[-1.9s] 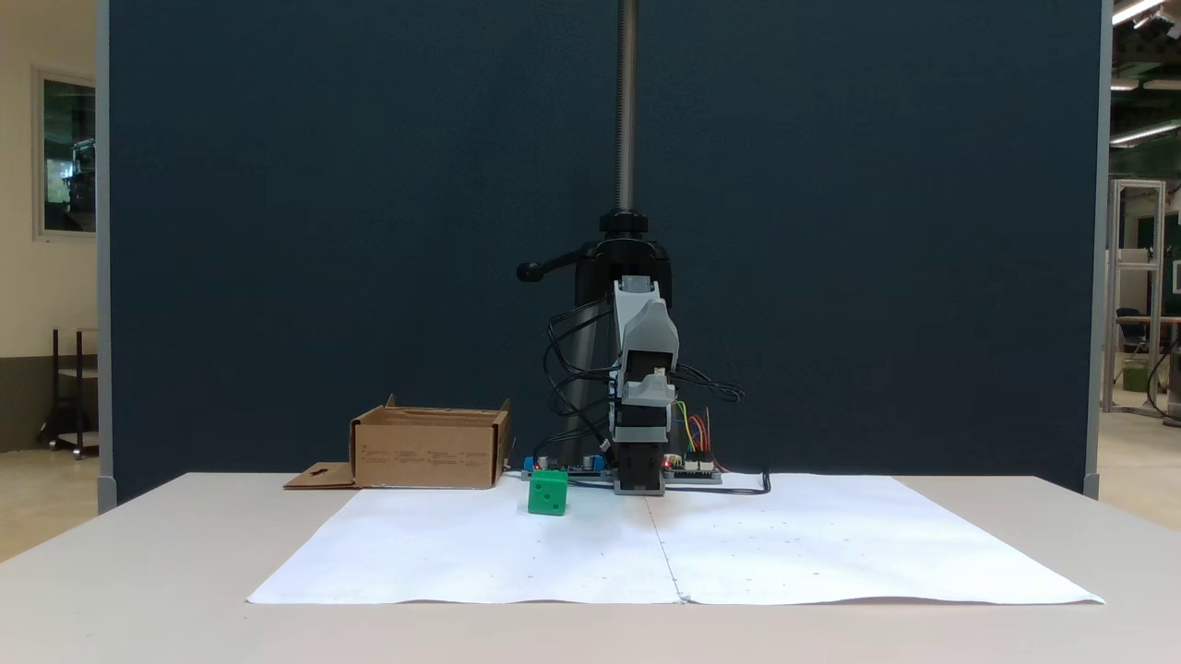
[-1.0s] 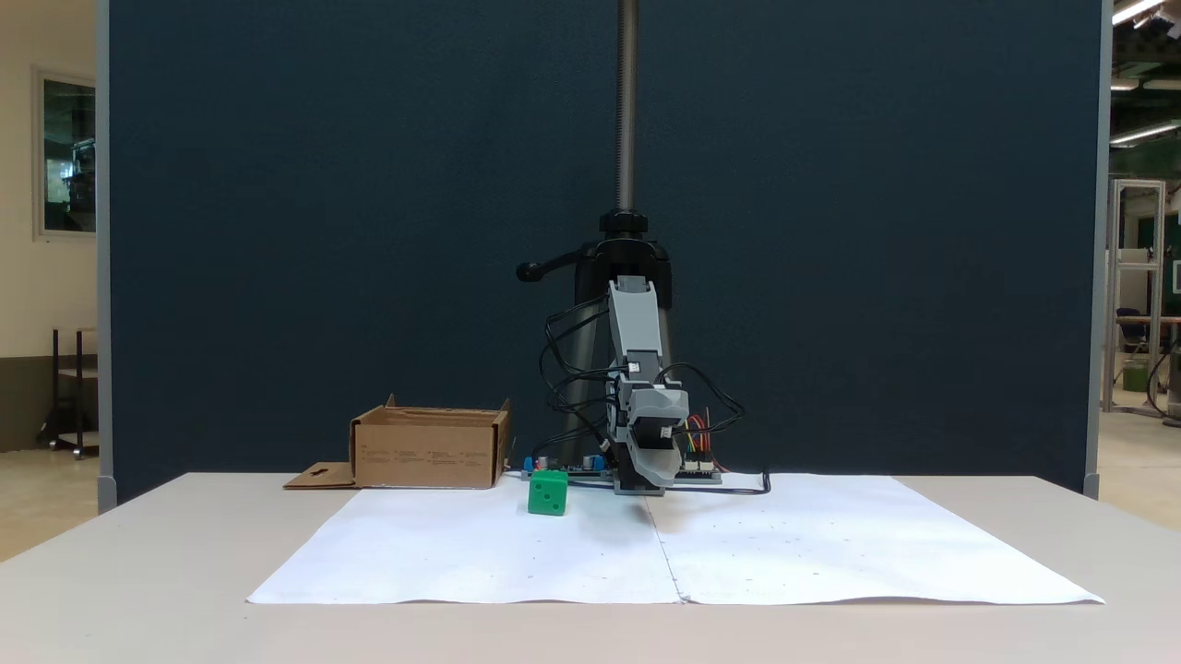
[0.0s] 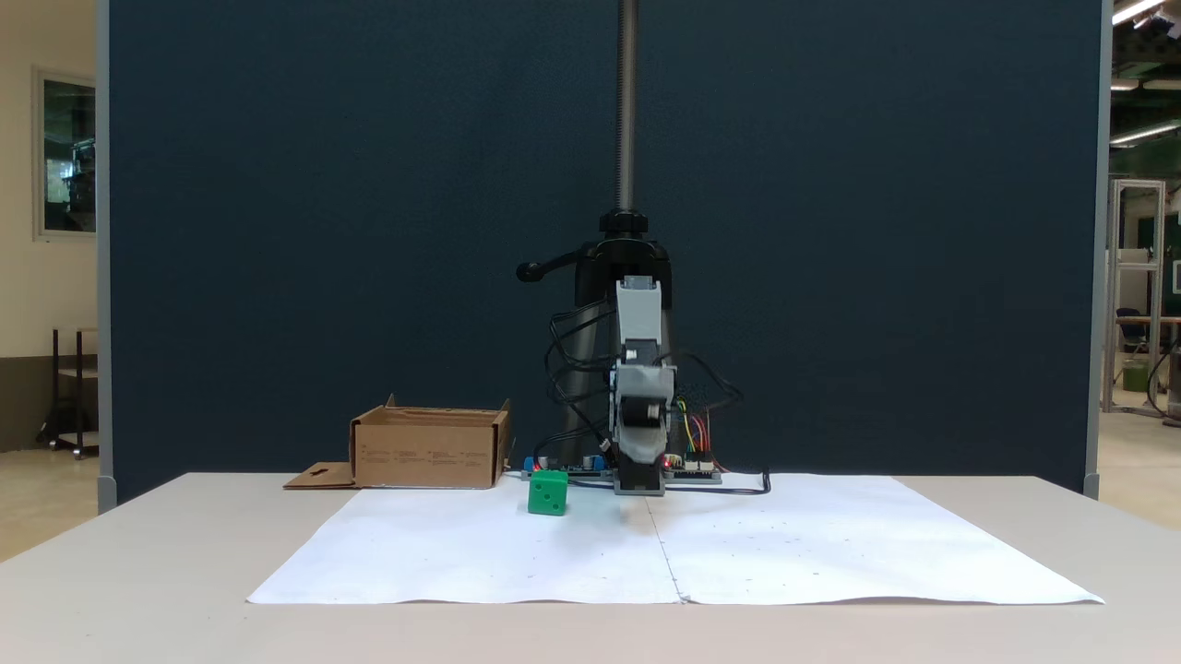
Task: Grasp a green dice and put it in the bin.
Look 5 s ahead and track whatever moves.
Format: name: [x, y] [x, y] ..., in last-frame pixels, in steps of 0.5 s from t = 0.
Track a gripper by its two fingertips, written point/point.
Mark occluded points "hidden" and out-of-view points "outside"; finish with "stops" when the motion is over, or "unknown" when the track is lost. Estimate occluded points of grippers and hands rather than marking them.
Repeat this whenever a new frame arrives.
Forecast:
grey robot gripper: [644, 457]/[642, 456] [618, 354]/[618, 419] [495, 380]/[550, 413] [494, 398]/[543, 419] [493, 416]/[537, 425] [505, 426]/[538, 433] [523, 434]/[539, 439] [545, 447]/[553, 446] [541, 457]/[549, 456] [533, 470]/[544, 467] [531, 478]/[543, 474]

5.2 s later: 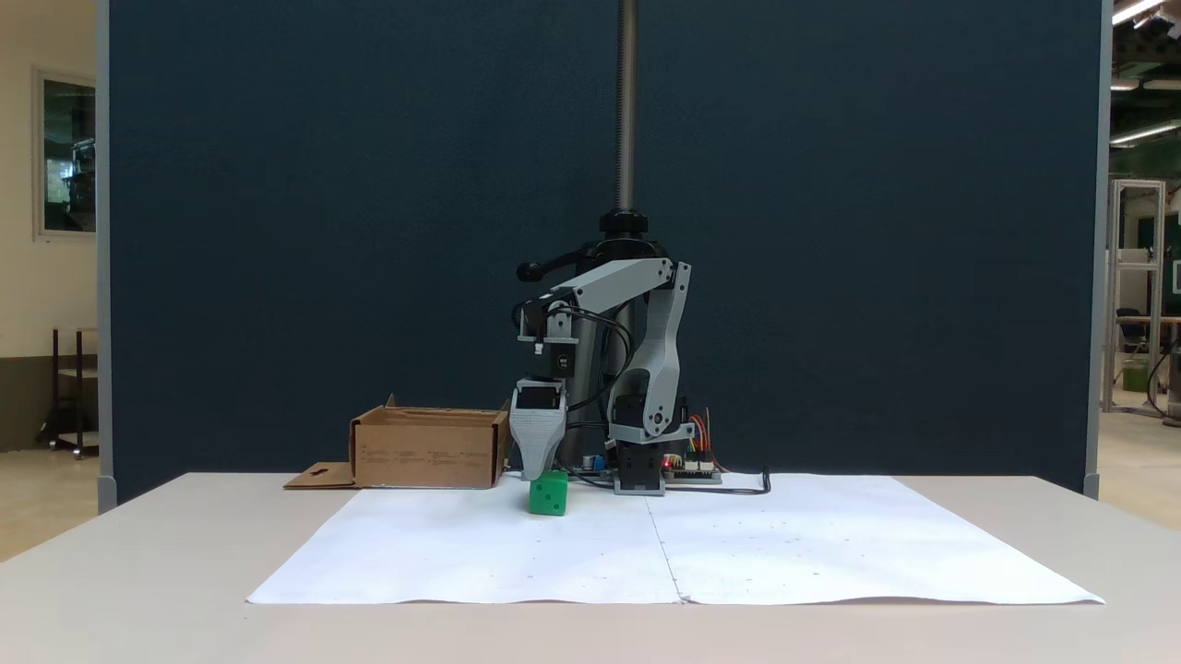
green dice: [548, 492] [548, 492] [548, 492] [548, 492] [548, 493] [542, 486] [511, 443] [479, 401] [456, 386] [437, 390] [426, 393]
grey robot gripper: [531, 480]/[544, 476] [535, 488]/[548, 483] [539, 497]/[552, 490] [547, 500]/[557, 492] [541, 504]/[554, 494] [530, 503]/[545, 493] [494, 452]/[521, 448] [457, 402]/[497, 403] [431, 383]/[476, 390] [412, 386]/[456, 396] [397, 357]/[435, 383]

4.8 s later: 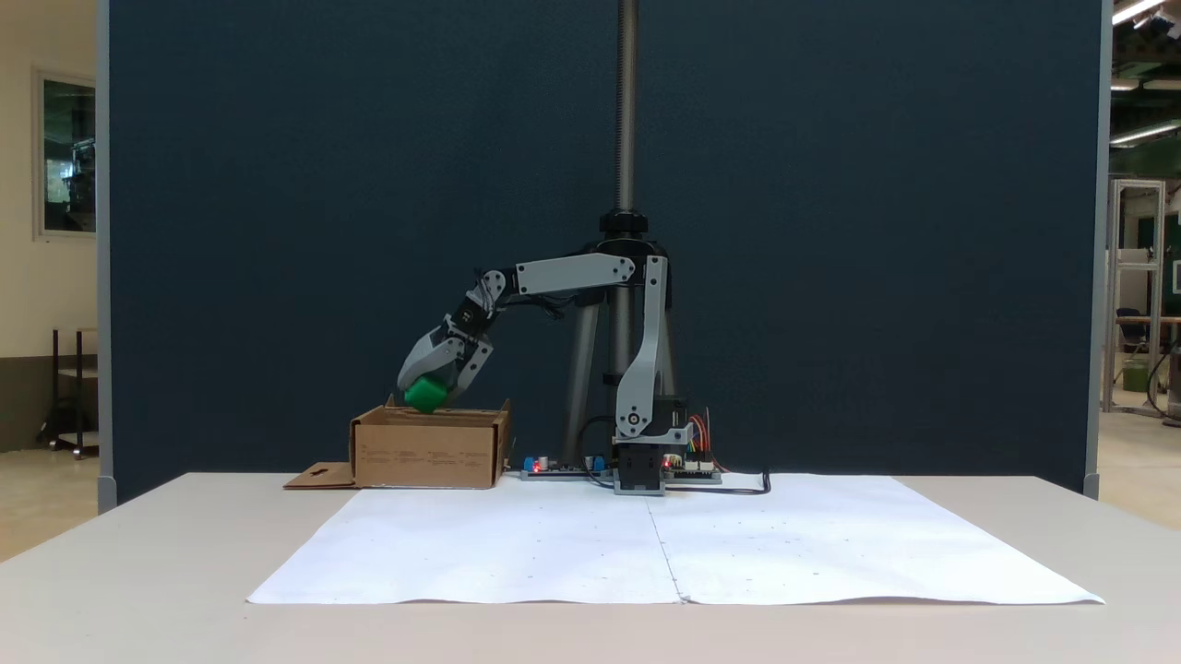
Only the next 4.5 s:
grey robot gripper: [400, 387]/[445, 400] [391, 312]/[421, 356] [463, 265]/[480, 335] [637, 300]/[636, 378] [660, 429]/[655, 486] [650, 451]/[647, 466] [651, 373]/[648, 374] [654, 309]/[650, 312] stops

